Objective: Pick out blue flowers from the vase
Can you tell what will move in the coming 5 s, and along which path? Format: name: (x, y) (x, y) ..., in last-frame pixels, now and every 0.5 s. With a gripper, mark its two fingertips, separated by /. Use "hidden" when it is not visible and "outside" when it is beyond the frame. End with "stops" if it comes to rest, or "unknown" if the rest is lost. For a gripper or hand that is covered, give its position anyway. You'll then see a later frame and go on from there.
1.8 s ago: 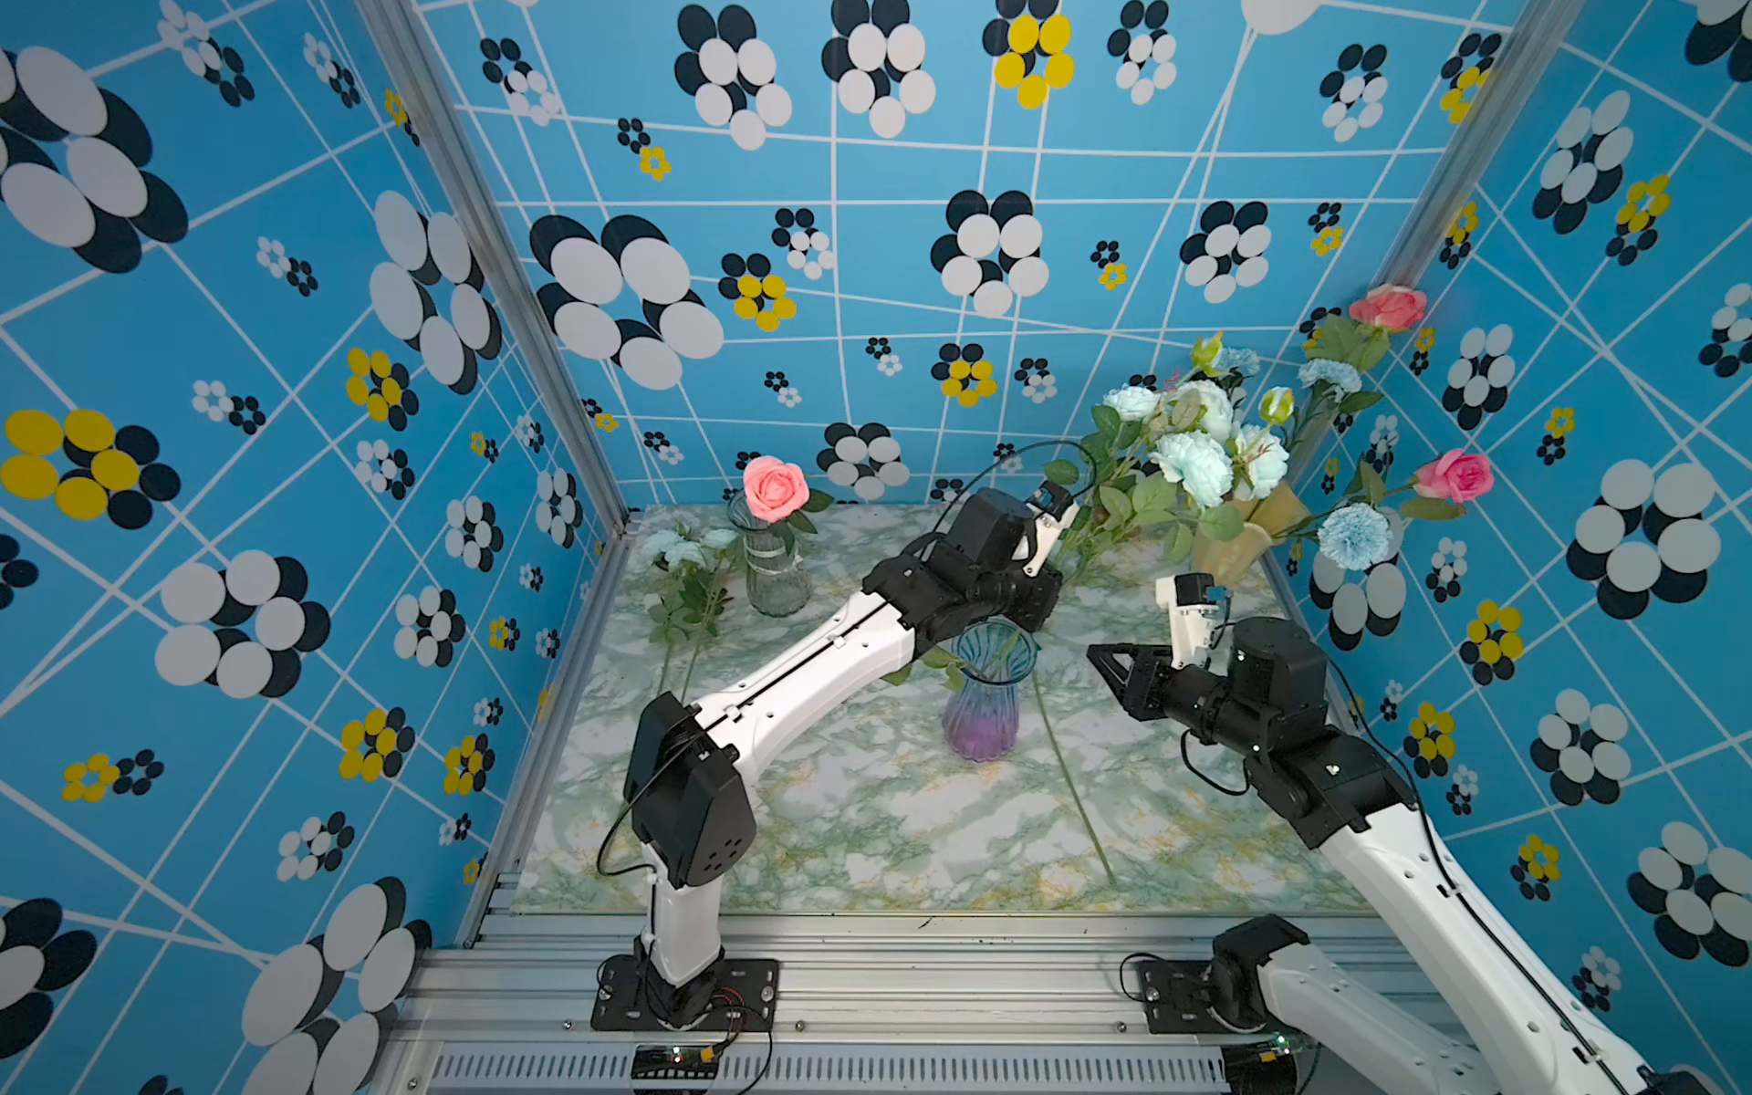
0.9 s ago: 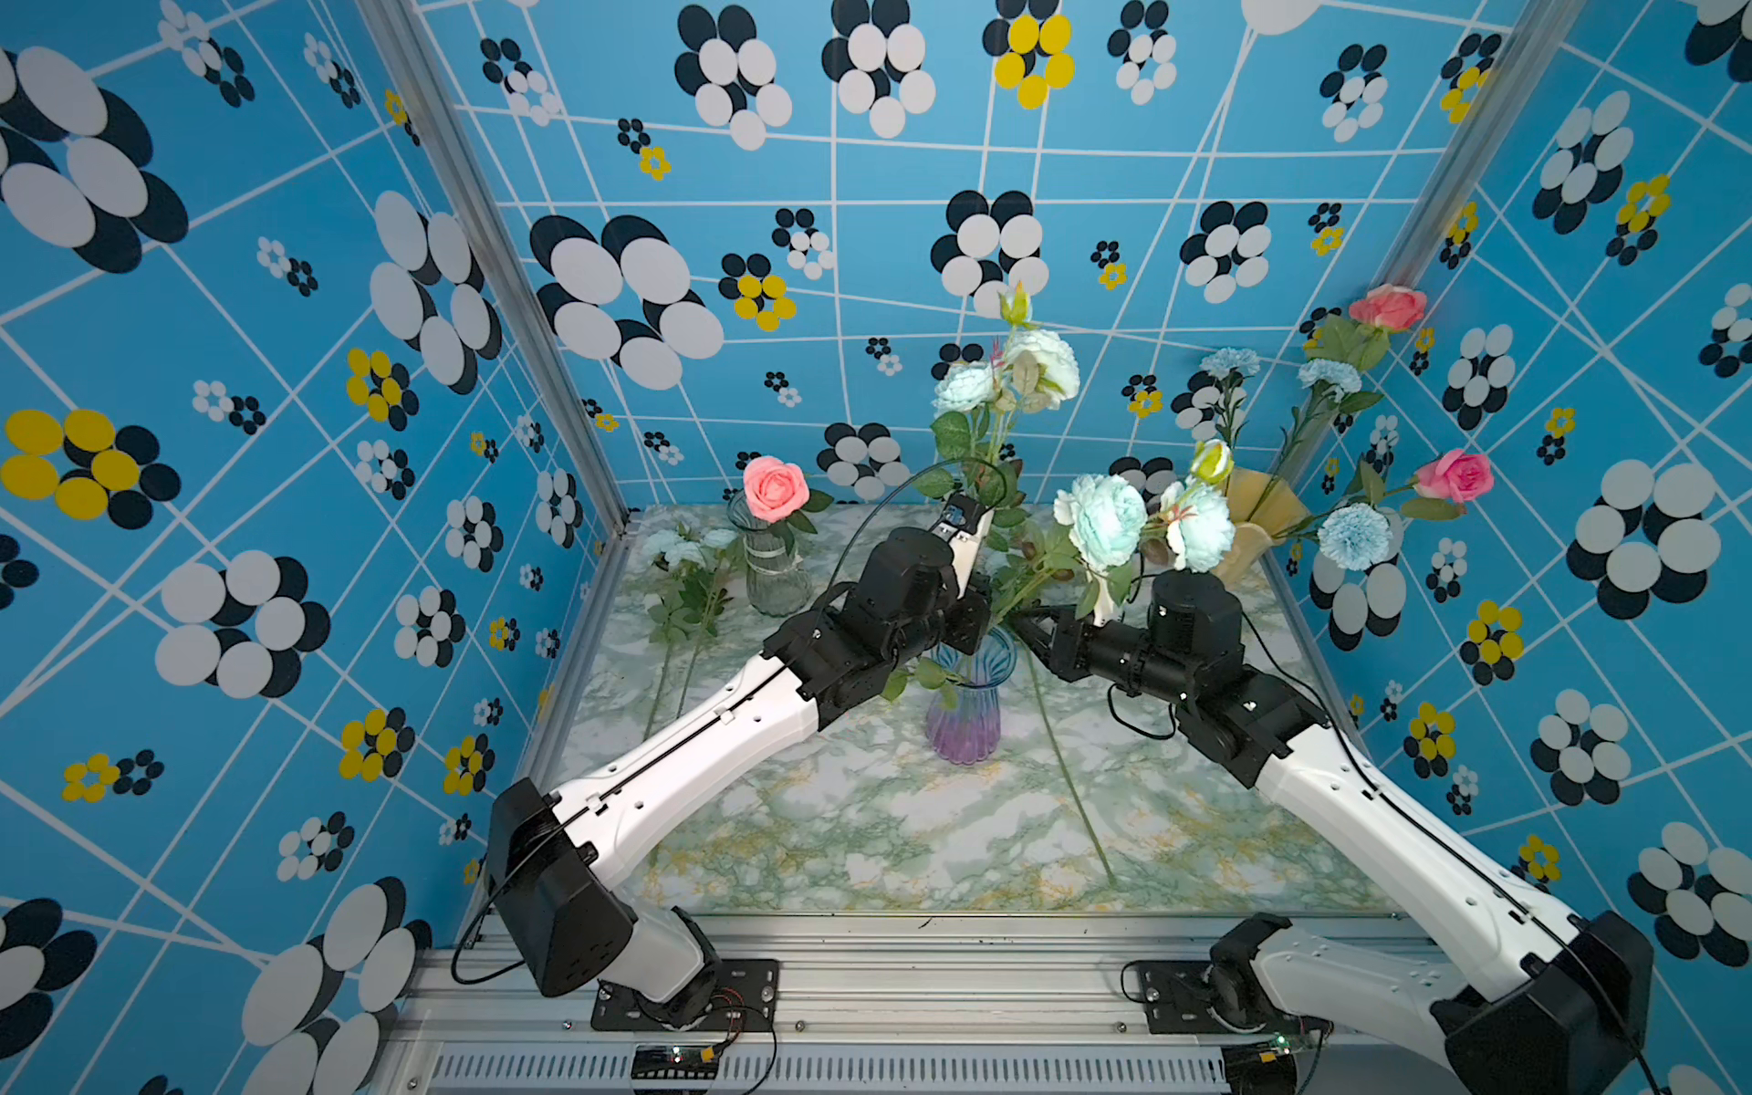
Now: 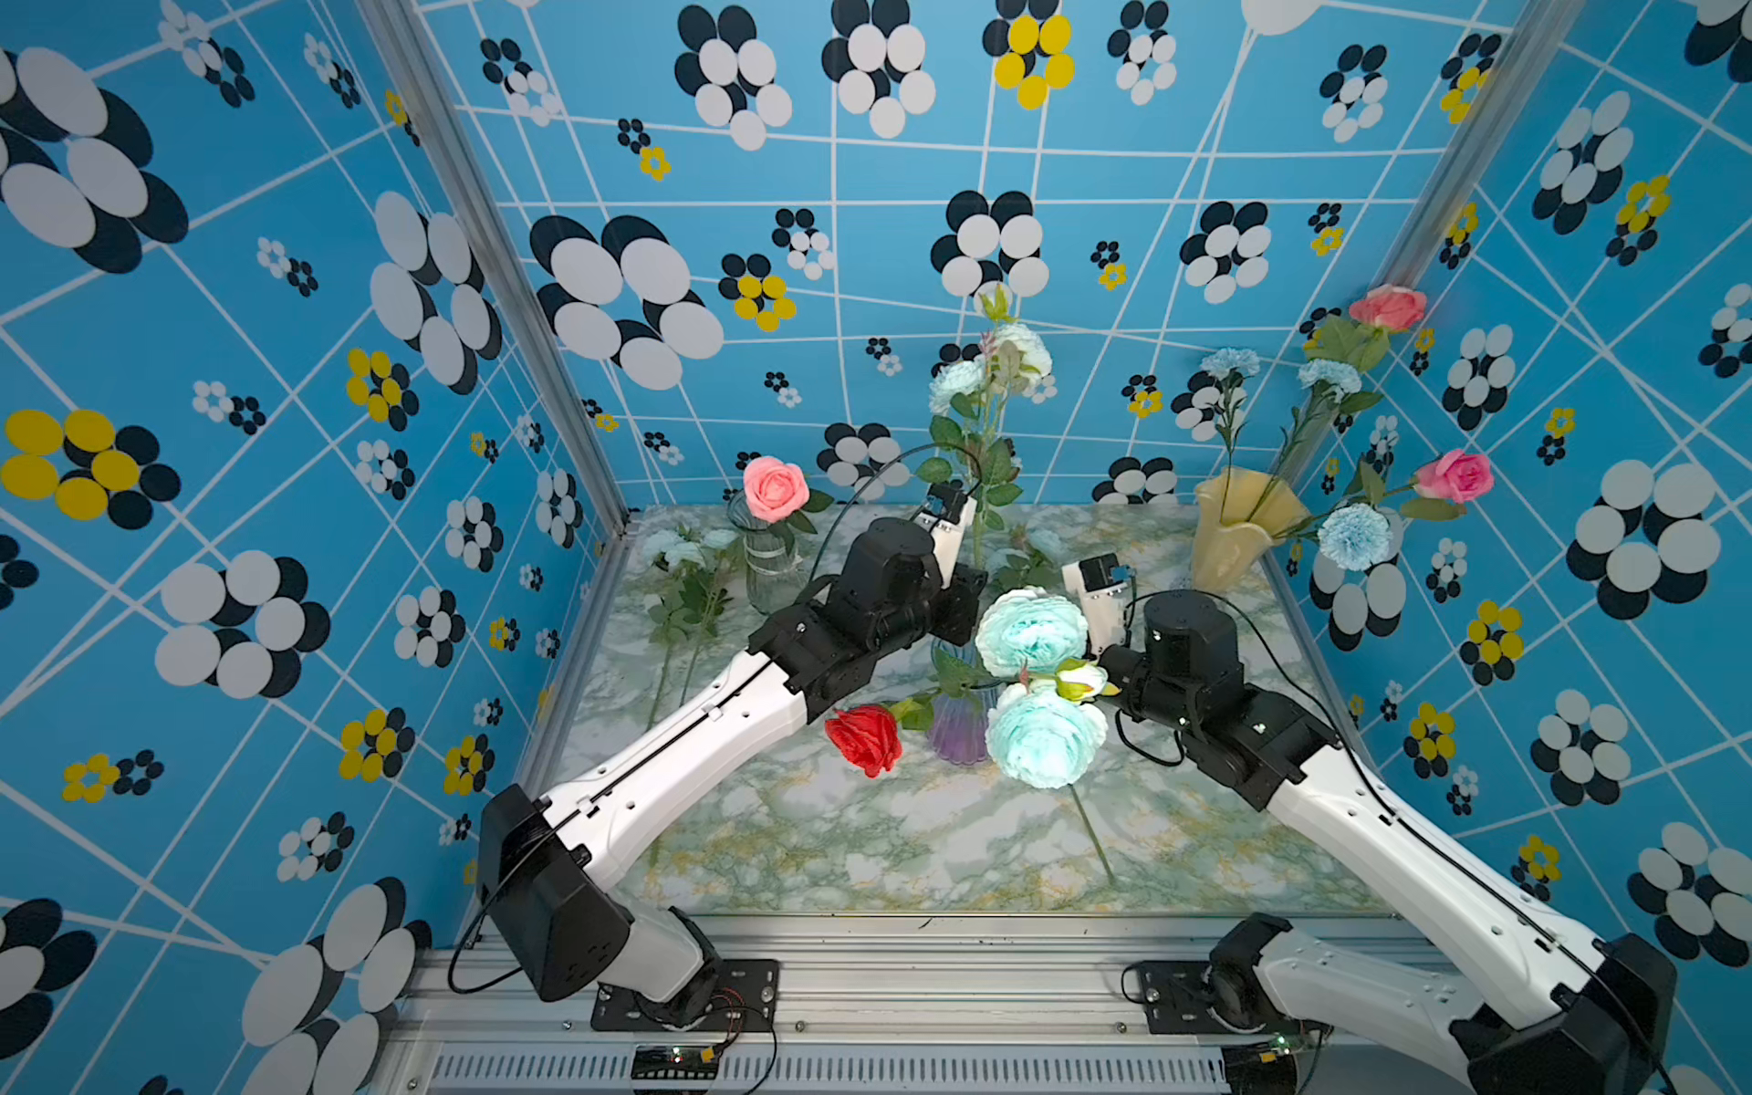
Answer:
pale blue flower stem: (977, 465) (953, 460) (955, 460) (973, 460) (993, 433) (1001, 370) (1004, 323) (1008, 287) (1015, 283) (1030, 288) (1102, 334)
blue peony stem with bud: (1029, 684) (1106, 698) (1122, 728) (1138, 713) stops
red rose: (884, 728) (879, 720) (876, 712) (891, 735) (883, 727) (862, 679) stops
robot's left gripper: (967, 570)/(986, 578) (954, 562)/(992, 576) (947, 576)/(986, 588) (969, 585)/(983, 589) (985, 571)/(988, 571) (999, 511)/(1002, 512) (1004, 486)/(1007, 488) (1014, 465)/(1017, 466) (1013, 450)/(1016, 452) (1045, 451)/(1049, 452) (1109, 492)/(1112, 494)
robot's right gripper: (1013, 645)/(1028, 639) (990, 626)/(1006, 622) (1018, 630)/(1036, 625) (1025, 634)/(1043, 628) (1030, 633)/(1048, 628) (1031, 630)/(1053, 623) (1063, 615)/(1096, 610) (1095, 611)/(1134, 607) (1149, 600)/(1205, 598) (1207, 583)/(1271, 588) (1158, 554)/(1197, 551)

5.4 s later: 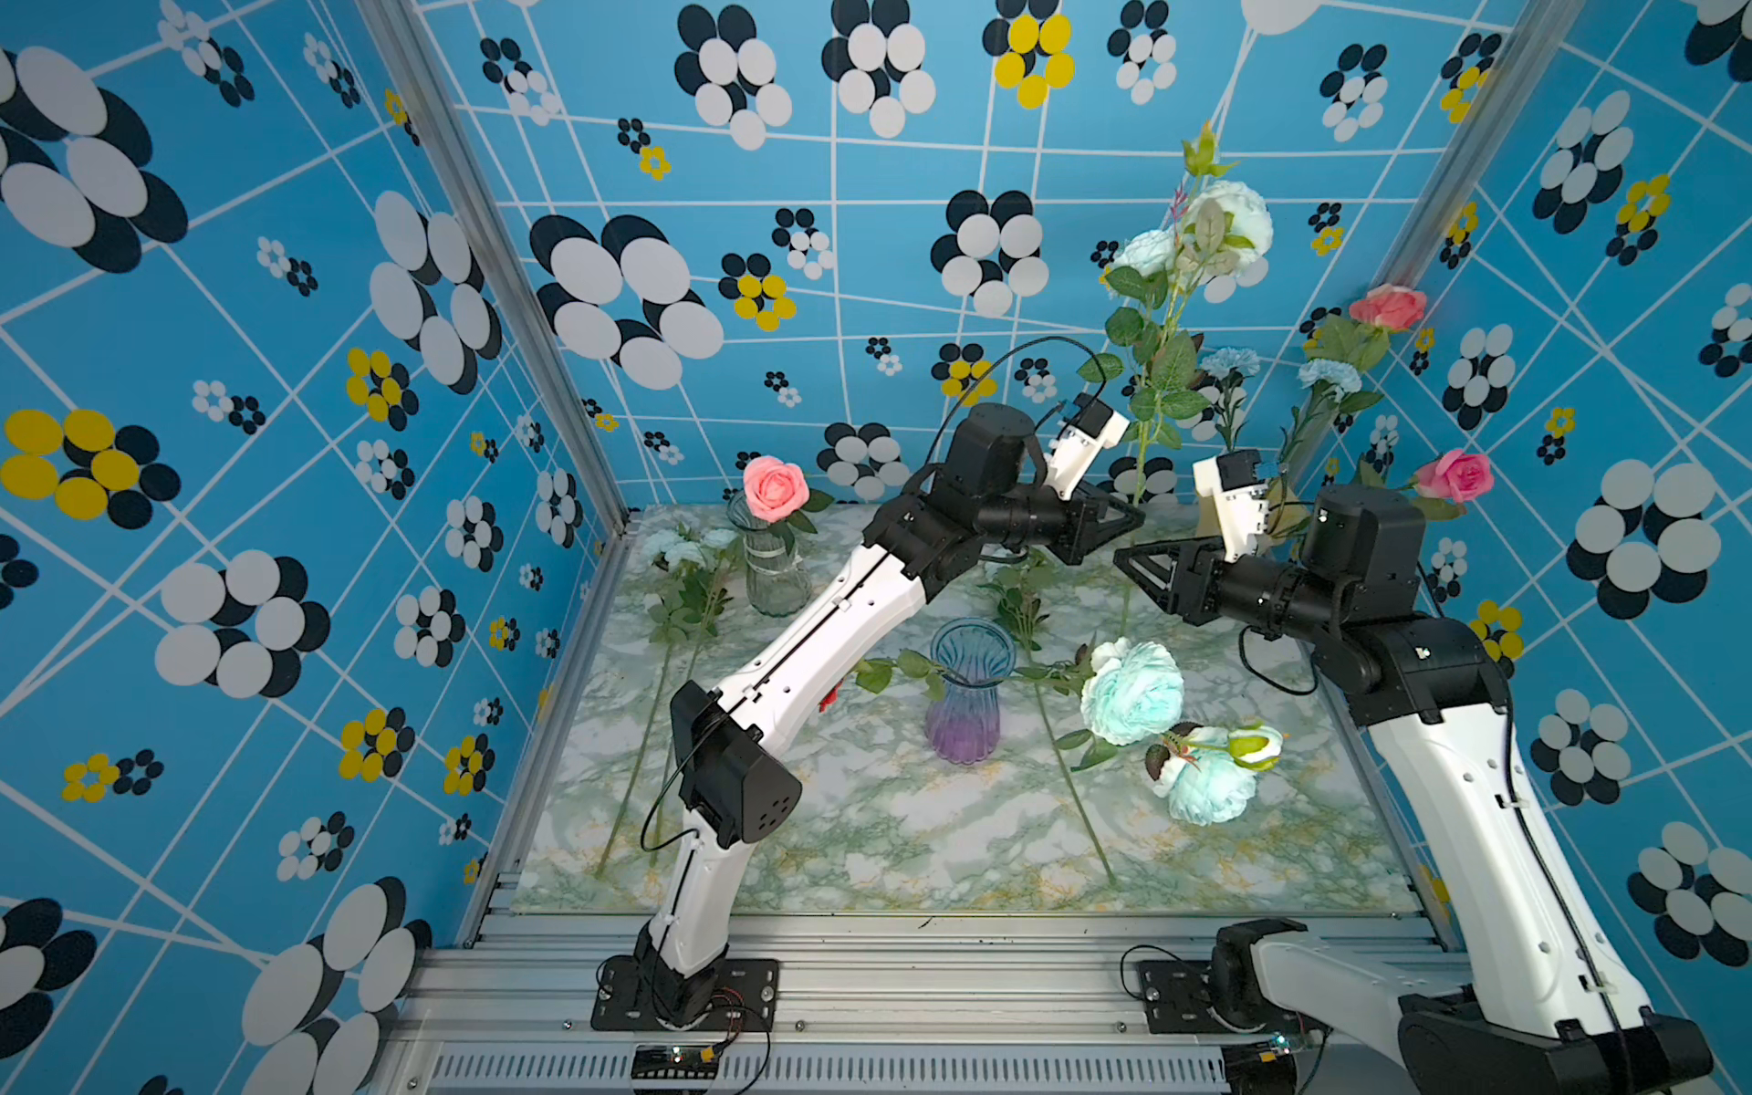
pale blue flower stem: (1166, 370) (1170, 376) (1178, 391) (1188, 411) (1201, 438) (1201, 462) (1167, 485) (1136, 519) (1124, 559) (1103, 612) (1091, 624)
robot's left gripper: (1141, 516)/(1143, 517) (1141, 518)/(1143, 519) (1147, 548)/(1149, 549) (1153, 548)/(1155, 550) (1150, 551)/(1153, 553) (1117, 520)/(1157, 548) (1029, 469)/(1088, 513) (879, 517)/(953, 562) (790, 616)/(864, 651) (763, 692)/(832, 709) (769, 697)/(836, 712)
robot's right gripper: (1116, 557)/(1133, 553) (1136, 585)/(1153, 584) (1125, 589)/(1137, 588) (1123, 590)/(1129, 590) (1123, 595)/(1125, 594) (1143, 603)/(1146, 603) (1136, 622)/(1138, 623) (1123, 648)/(1127, 648) (1121, 678)/(1124, 678) (1116, 706)/(1119, 706) (1101, 719)/(1104, 718)

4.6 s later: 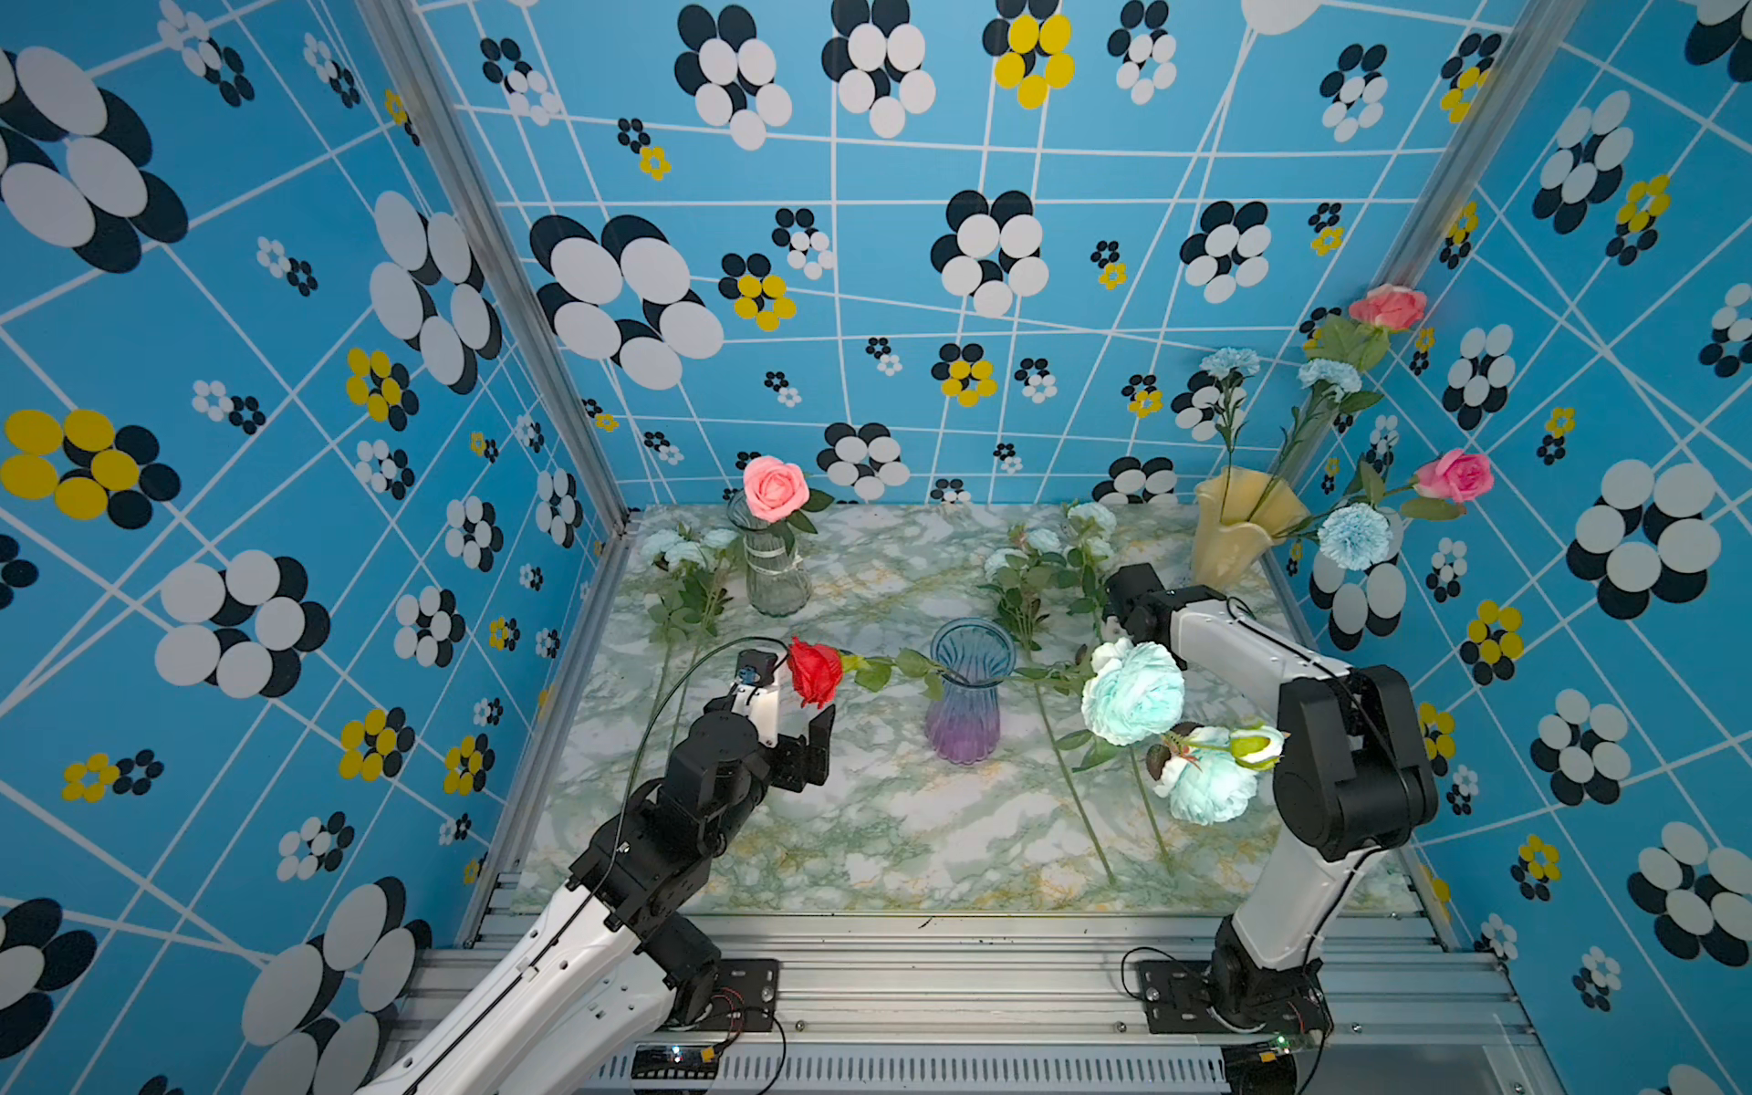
blue peony stem with bud: (1144, 720) (1144, 720) (1144, 720) (1144, 720) (1144, 720) (1144, 720) (1166, 713) (1152, 710) (1146, 692) (1141, 658) (1128, 608)
robot's left gripper: (763, 693)/(832, 710) (769, 698)/(837, 712) (756, 675)/(827, 689) (727, 658)/(805, 677) (723, 618)/(809, 651) (919, 609)/(980, 673) (987, 623)/(1035, 680) (984, 639)/(1035, 705) (1020, 650)/(1048, 685) (1026, 643)/(1045, 667) (1028, 633)/(1029, 634)
robot's right gripper: (1115, 707)/(1118, 707) (1095, 722)/(1103, 721) (1087, 707)/(1118, 703) (1094, 681)/(1133, 683) (1088, 670)/(1129, 677) stops

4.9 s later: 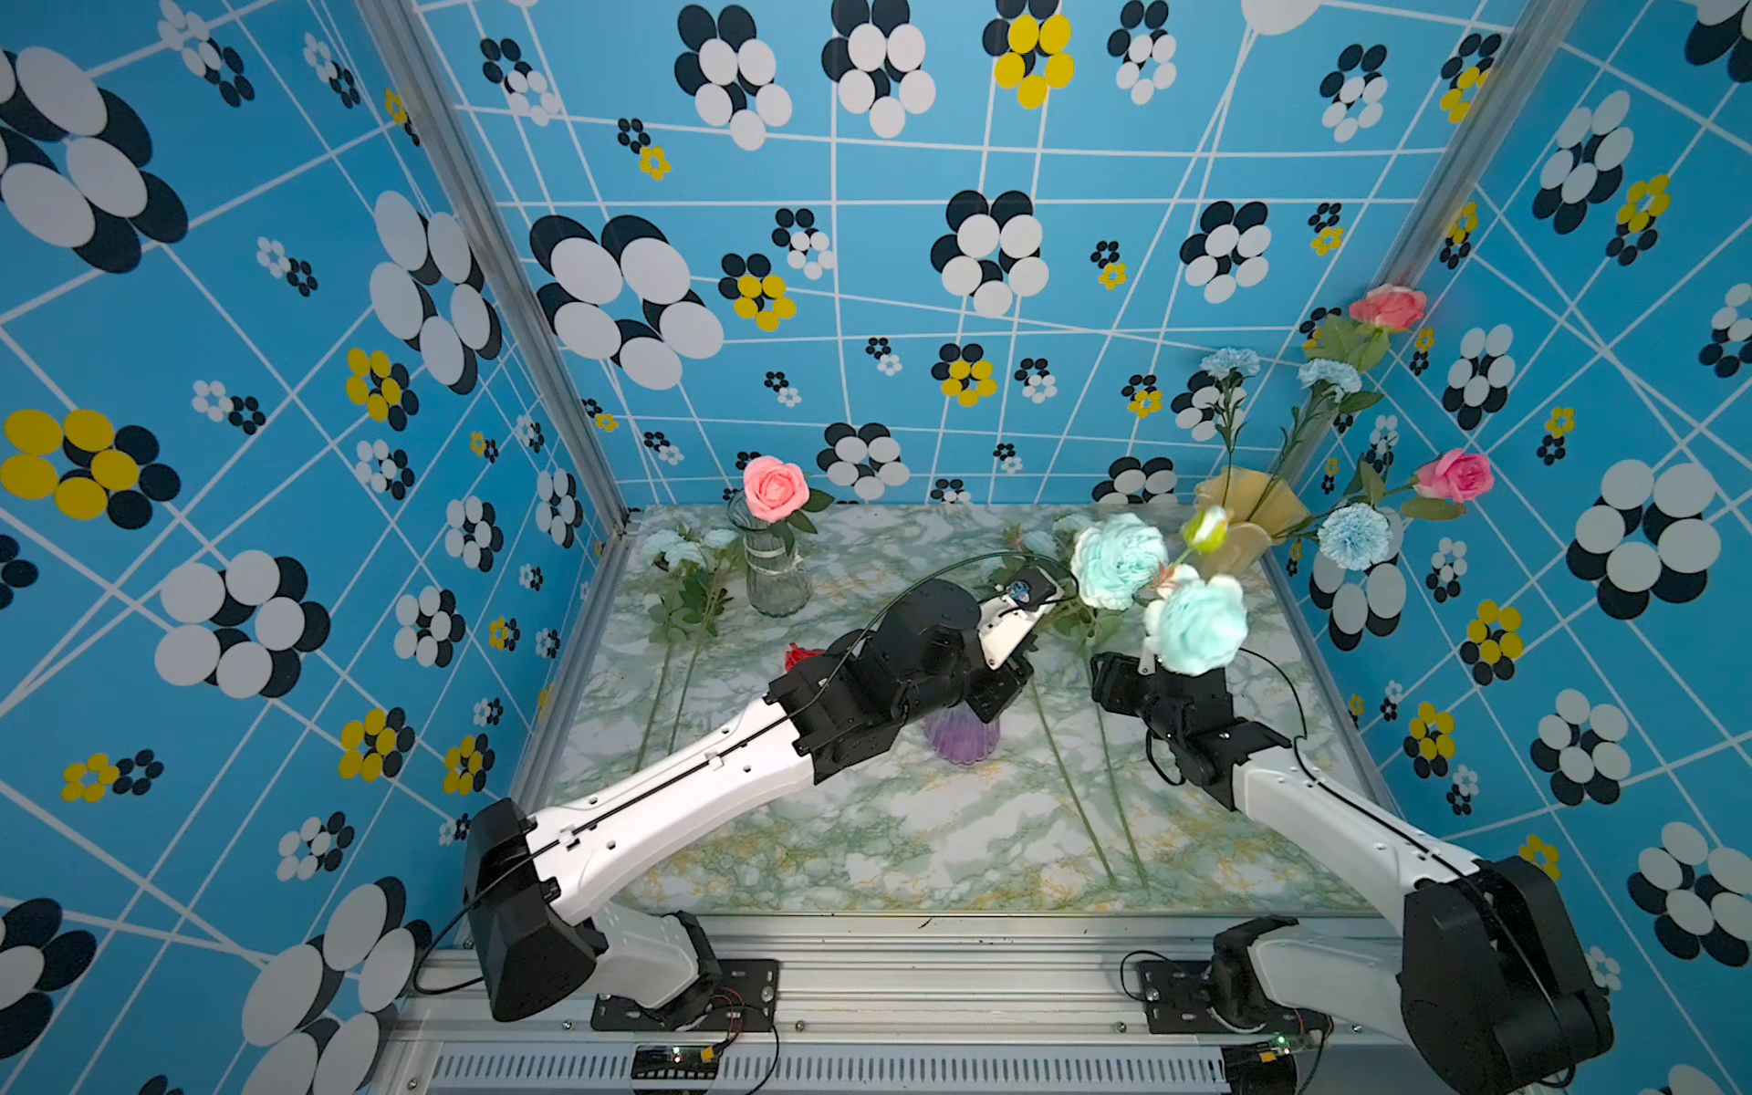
blue peony stem with bud: (1122, 602) (1151, 632) (1180, 662) (1191, 630) (1175, 584) (1153, 508) (1141, 412) (1133, 328) (1125, 309) (1116, 366) (1109, 417)
robot's left gripper: (1029, 635)/(1033, 639) (1022, 560)/(1026, 563) (1004, 605)/(1042, 651) (1018, 632)/(1056, 686) (1052, 632)/(1061, 645) (1053, 605)/(1056, 609) (1061, 523)/(1064, 527) (1076, 466)/(1081, 470) (1099, 482)/(1102, 485) (1106, 510)/(1110, 513) (1102, 547)/(1105, 548)
robot's right gripper: (1093, 659)/(1133, 666) (1092, 660)/(1132, 667) (1091, 661)/(1130, 669) (1090, 658)/(1129, 665) (1090, 658)/(1129, 665) (1090, 658)/(1129, 665) (1088, 658)/(1131, 665) (1084, 657)/(1133, 666) (1134, 610)/(1203, 625) (1138, 589)/(1185, 588) (1113, 614)/(1136, 605)

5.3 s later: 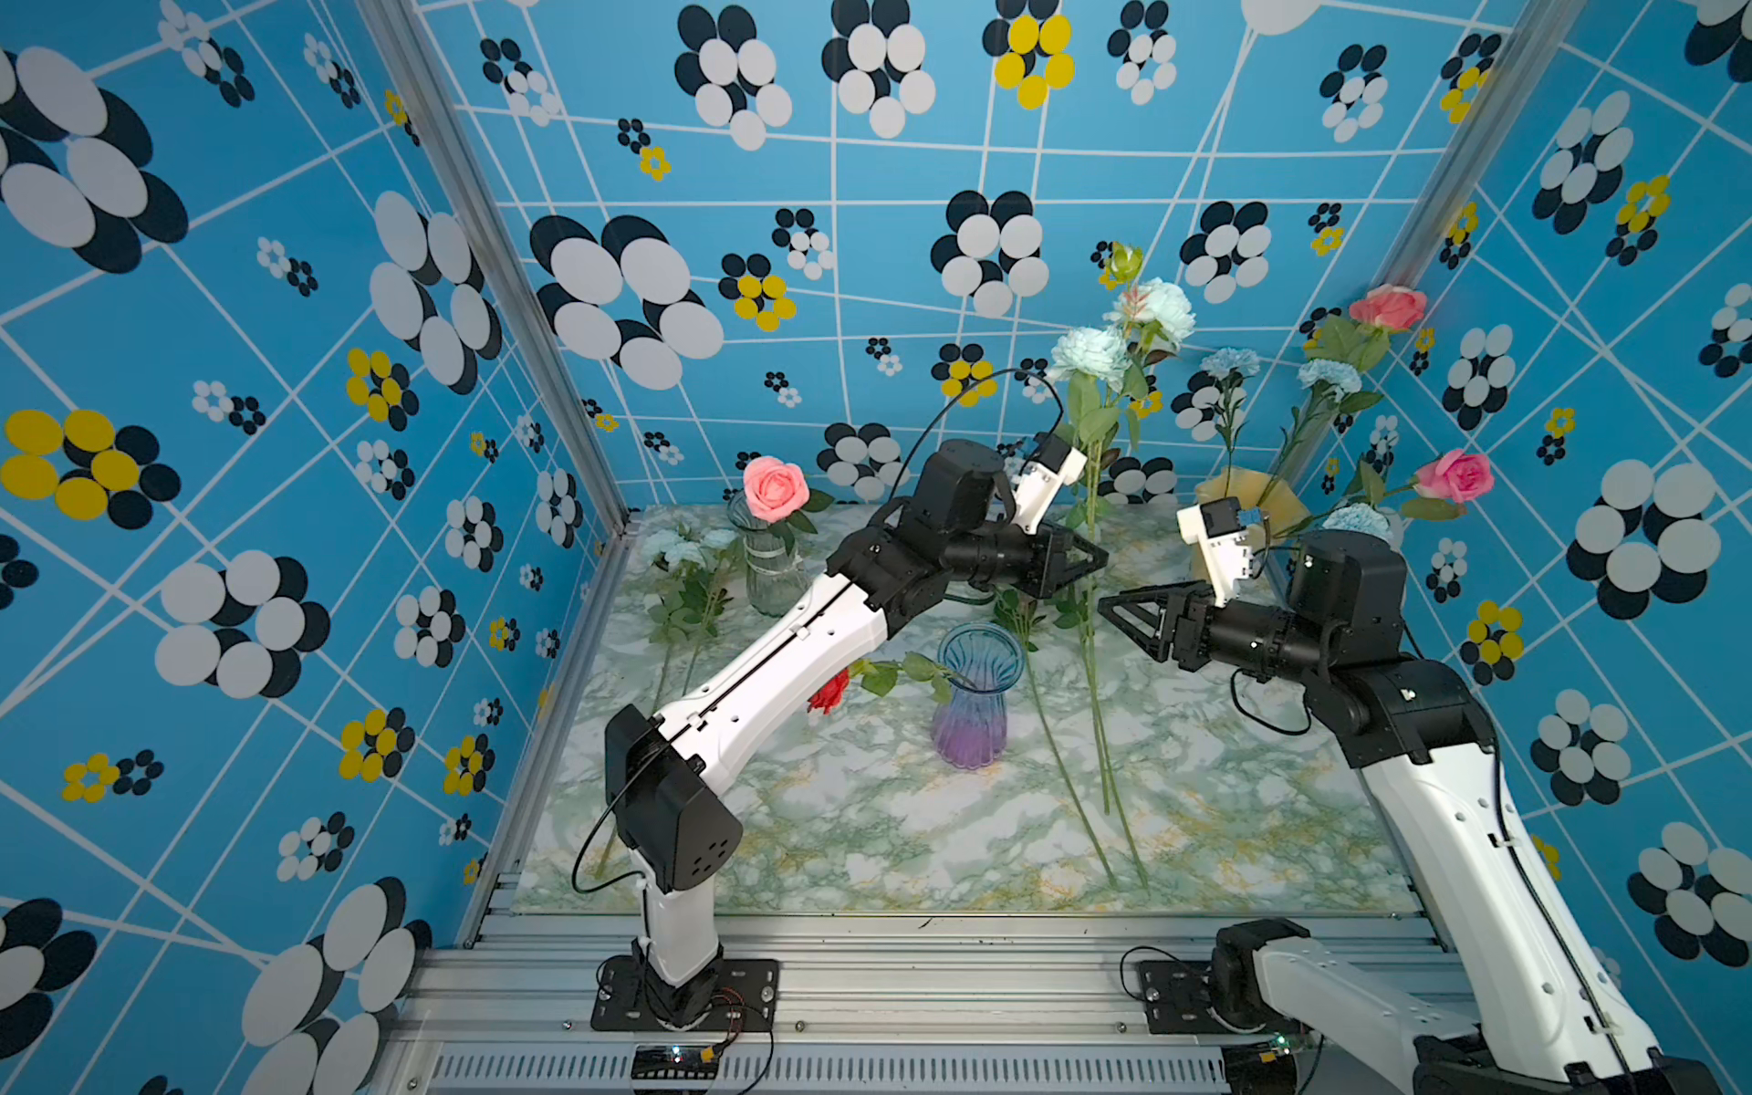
blue peony stem with bud: (1106, 438) (1109, 438) (1106, 438) (1145, 470) (1171, 521) (1165, 564) (1155, 601) (1149, 619) (1142, 627) (1140, 629) (1147, 641)
red rose: (865, 682) (865, 684) (865, 682) (865, 683) (865, 678) (862, 673) (857, 653) (857, 655) (857, 653) (858, 654) (862, 641)
robot's left gripper: (1102, 556)/(1106, 557) (1108, 554)/(1111, 555) (1108, 556)/(1111, 557) (1075, 548)/(1126, 573) (931, 542)/(1002, 600) (762, 633)/(842, 658) (764, 723)/(835, 733) (768, 730)/(836, 739) (771, 728)/(839, 737) (786, 725)/(852, 733) (811, 702)/(876, 712)
robot's right gripper: (1100, 605)/(1119, 598) (1084, 596)/(1099, 592) (1082, 592)/(1085, 591) (1113, 602)/(1115, 602) (1148, 629)/(1151, 629) (1161, 646)/(1163, 646) (1155, 666)/(1157, 666) (1152, 674)/(1155, 674) (1136, 677)/(1138, 676) (1135, 677)/(1138, 676) (1129, 695)/(1162, 693)

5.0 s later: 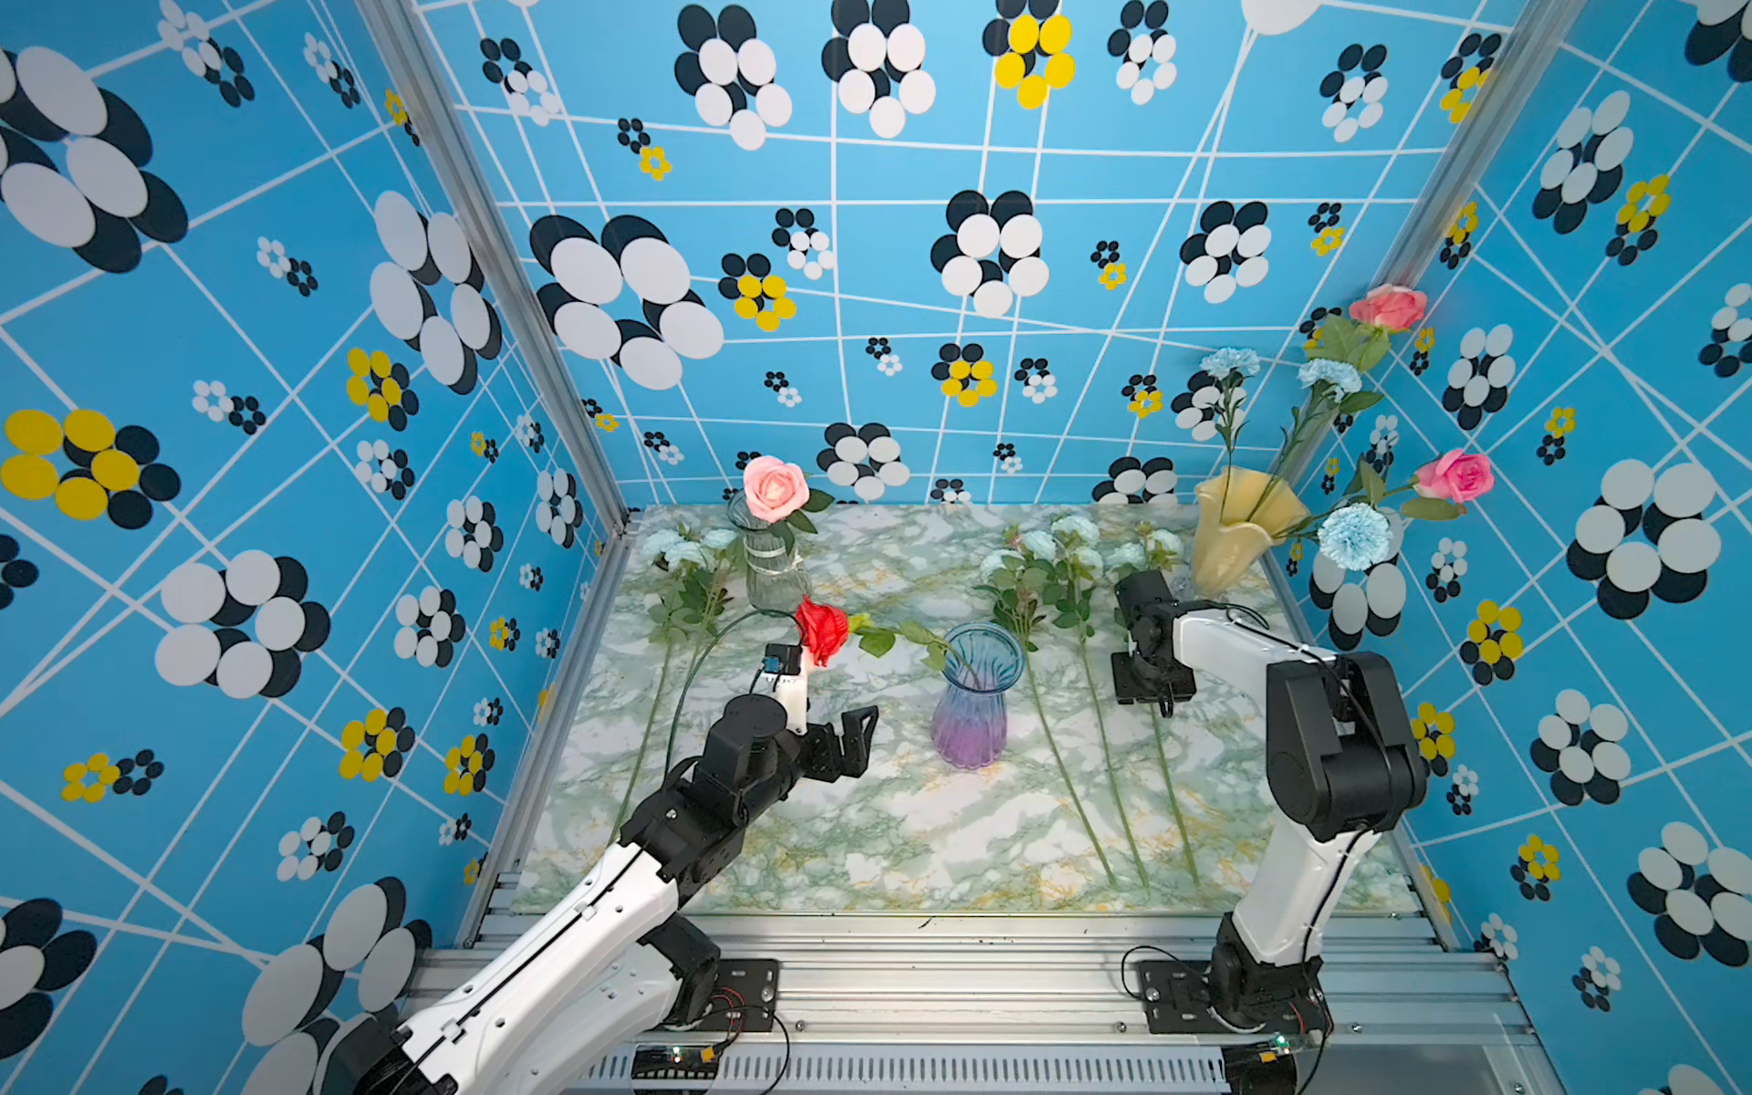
blue-purple glass vase: (975, 695) (975, 695) (975, 695) (975, 695) (975, 695) (975, 695) (975, 695) (975, 691) (976, 681) (970, 663) (934, 614)
red rose: (862, 641) (876, 635) (857, 646) (857, 652) (861, 636) (867, 606) (872, 592) (890, 576) (927, 551) (942, 524) (873, 489)
light pink rose: (775, 504) (775, 504) (775, 504) (775, 504) (775, 504) (775, 504) (775, 504) (775, 504) (775, 504) (766, 503) (722, 502)
robot's left gripper: (811, 702)/(876, 712) (835, 700)/(901, 713) (783, 726)/(853, 730) (825, 739)/(893, 749) (886, 669)/(954, 668) (914, 633)/(975, 637) (927, 631)/(988, 648) (944, 657)/(980, 671) (953, 656)/(970, 663) (953, 629)/(960, 632) (909, 565)/(915, 566)
robot's right gripper: (1129, 695)/(1162, 693) (1120, 669)/(1173, 672) (1102, 675)/(1149, 680) stops

